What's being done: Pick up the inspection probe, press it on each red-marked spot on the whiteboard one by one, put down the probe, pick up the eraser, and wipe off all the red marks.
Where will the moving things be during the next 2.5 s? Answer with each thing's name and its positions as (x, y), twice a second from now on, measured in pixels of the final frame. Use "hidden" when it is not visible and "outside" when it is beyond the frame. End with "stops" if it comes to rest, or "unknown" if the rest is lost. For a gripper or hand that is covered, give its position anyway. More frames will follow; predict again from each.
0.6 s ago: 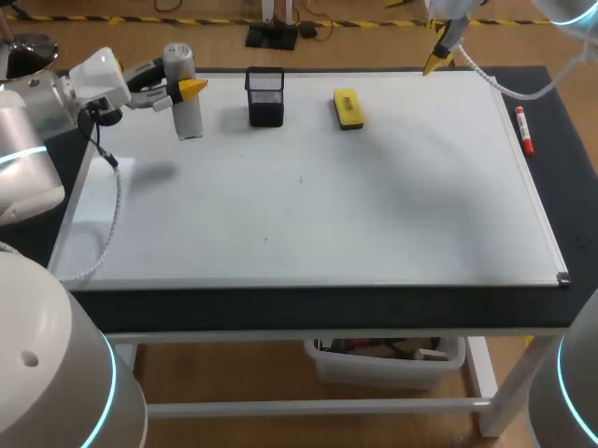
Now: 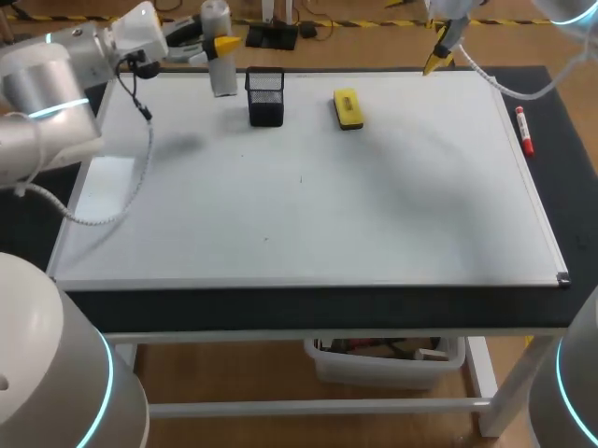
gray cylindrical inspection probe: (220, 48) (244, 29) (259, 30) (263, 43) (264, 57) (265, 72)
robot's left gripper: (230, 25) (254, 9) (268, 13) (273, 25) (272, 40) (275, 51)

